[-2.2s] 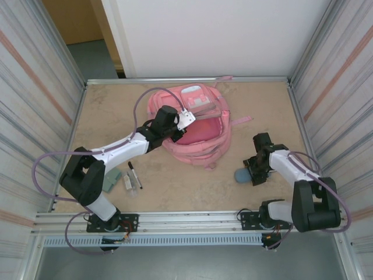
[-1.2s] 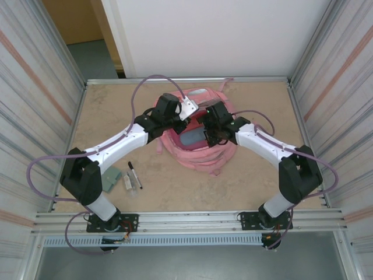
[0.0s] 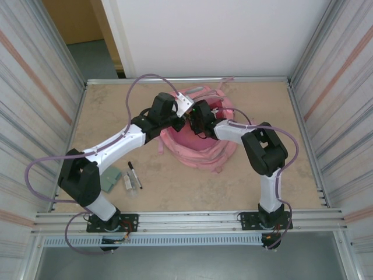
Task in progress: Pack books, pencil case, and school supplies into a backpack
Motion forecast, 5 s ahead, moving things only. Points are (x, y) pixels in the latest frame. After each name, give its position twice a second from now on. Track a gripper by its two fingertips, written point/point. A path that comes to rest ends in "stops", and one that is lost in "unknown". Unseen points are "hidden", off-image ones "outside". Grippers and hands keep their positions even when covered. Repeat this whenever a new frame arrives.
pink backpack: (198, 127) (195, 125) (192, 122) (192, 121) (192, 121) (192, 121) (196, 118) stops
green wallet: (108, 179) (108, 179) (108, 179) (108, 179) (110, 180) (121, 177) (132, 178) (132, 178) (130, 177) (139, 170) (144, 161)
white marker with black cap: (135, 175) (135, 175) (135, 175) (135, 175) hidden (147, 180) (150, 181) stops
small clear plastic case: (129, 183) (129, 183) (129, 183) (129, 183) (129, 183) hidden hidden (164, 155) (161, 156) hidden (176, 155)
robot's left gripper: (187, 111)/(188, 112) (183, 112)/(185, 114) (163, 128)/(175, 134) (109, 171)/(118, 163) (103, 183)/(110, 174) (115, 180)/(122, 172) (128, 179)/(137, 171) (117, 174)/(126, 166) (121, 175)/(131, 167) (123, 178)/(132, 170) (127, 180)/(136, 174)
robot's right gripper: (189, 114)/(191, 118) (193, 119)/(199, 127) (203, 146)/(215, 146) (160, 172)/(168, 161) (130, 186)/(143, 170) (132, 173)/(149, 160) (159, 156)/(177, 148) (135, 188)/(144, 171) (127, 180)/(138, 164) (137, 167)/(148, 154) (152, 148)/(165, 149)

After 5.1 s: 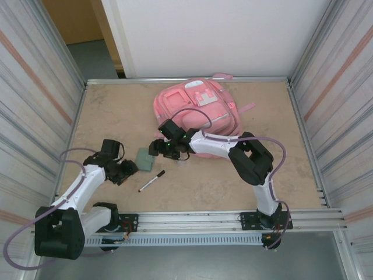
green wallet: (145, 159) (145, 159) (142, 161) (142, 161) (155, 158) (211, 138) (258, 132) (245, 137) (220, 132) (206, 121) hidden
robot's left gripper: (127, 176)/(135, 170) (136, 158)/(140, 155) (140, 161)/(140, 161) (141, 160)/(141, 160) (135, 144)/(138, 142) (181, 123)/(192, 131) (205, 124)/(213, 138) (204, 127)/(204, 127) (198, 102)/(198, 102) (200, 105)/(200, 105) (193, 105)/(193, 106)
robot's right gripper: (150, 151)/(162, 154) (145, 153)/(155, 157) (141, 155)/(147, 158) (144, 157)/(146, 158) (156, 153)/(156, 154) (220, 124)/(220, 124) (267, 131)/(267, 131) (258, 134)/(258, 134) (225, 132)/(225, 132) (208, 114)/(208, 114) (197, 103)/(199, 112)

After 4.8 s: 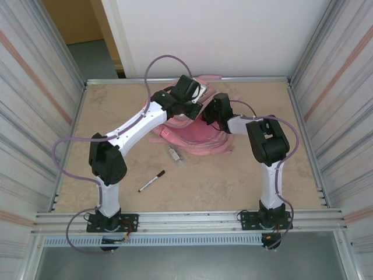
pink backpack: (193, 117) (192, 117) (191, 116) (190, 116) (187, 117) (181, 118) stops
robot's left gripper: (196, 106)/(196, 106) (190, 107)/(197, 110) (150, 118)/(161, 116) (156, 123)/(167, 120) (161, 126)/(161, 126) (154, 141)/(161, 136) (146, 135)/(154, 128) (153, 129)/(153, 128) stops
robot's right gripper: (198, 104)/(199, 109) (211, 117)/(215, 125) (228, 126)/(237, 133) (202, 134)/(213, 136) (204, 123)/(214, 125) (204, 104)/(214, 106) (170, 140)/(181, 139) (160, 143)/(169, 143) (164, 141)/(170, 143) (166, 141)/(170, 142) (171, 141)/(173, 142)

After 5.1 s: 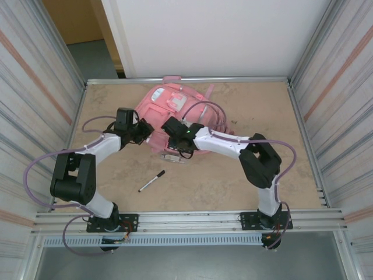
robot's left gripper: (153, 129)/(153, 128) (144, 126)/(144, 126) (146, 127)/(146, 127) (147, 129)/(147, 129) (147, 130)/(147, 130) (142, 123)/(142, 122) (146, 126)/(146, 126) (150, 129)/(150, 129) (150, 130)/(150, 130) (150, 124)/(150, 124) (143, 110)/(147, 105)
robot's right gripper: (175, 143)/(176, 143) (200, 148)/(202, 148) (168, 154)/(176, 156) (170, 151)/(174, 152) (175, 150)/(176, 150) (203, 156)/(203, 156) (175, 156)/(184, 157) (175, 151)/(180, 152) (180, 147)/(181, 147) (204, 143)/(204, 142) (206, 138)/(206, 138)

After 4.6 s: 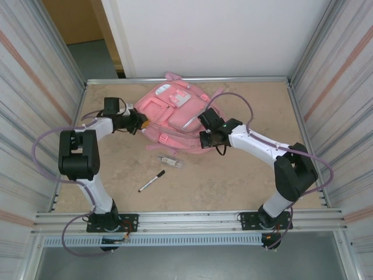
pink backpack: (180, 117) (187, 118) (186, 120) (186, 121) (188, 118) (189, 119) (187, 121) stops
white marker with black cap: (152, 181) (152, 181) (152, 181) (152, 181) (152, 181) (146, 185) (142, 188) stops
small clear plastic case: (170, 161) (170, 161) (170, 161) (170, 161) (170, 161) (160, 166) (155, 169) stops
robot's left gripper: (149, 120)/(149, 120) (141, 115)/(146, 109) (168, 134)/(176, 129) (173, 130)/(173, 130) (160, 116)/(161, 115) (155, 129)/(162, 123) (165, 130)/(165, 130) (163, 124)/(163, 123) (161, 125)/(162, 125) stops
robot's right gripper: (207, 139)/(208, 139) (205, 139)/(205, 139) (195, 141)/(195, 141) (193, 144)/(193, 143) (210, 136)/(210, 135) (187, 140)/(188, 140) (180, 142)/(180, 142) (213, 130)/(215, 129) (227, 127)/(236, 126) (198, 135)/(204, 130) (193, 133)/(199, 127)

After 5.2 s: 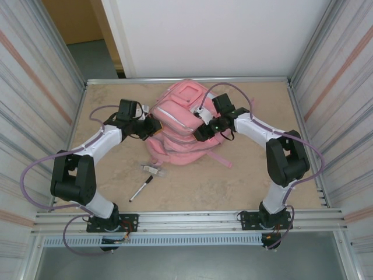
pink backpack: (186, 122) (187, 122) (189, 122) (191, 122) (194, 123) (196, 120) (198, 118) (199, 116) (199, 116) (199, 117) (198, 120)
robot's left gripper: (163, 127)/(164, 127) (164, 128)/(164, 128) (165, 129)/(166, 129) (171, 133)/(172, 133) (170, 134)/(176, 133) (172, 134)/(178, 136) (176, 130)/(181, 135) (178, 128)/(182, 134) (178, 129)/(182, 134) (179, 127)/(183, 134) (187, 130)/(189, 135)
robot's right gripper: (193, 134)/(198, 129) (192, 133)/(193, 132) (182, 138)/(183, 138) (173, 145)/(179, 141) (206, 125)/(216, 115) (190, 148)/(191, 134) (194, 135)/(194, 135) (194, 131)/(194, 120) (192, 130)/(192, 128) (194, 125)/(194, 124) (195, 127)/(195, 126)

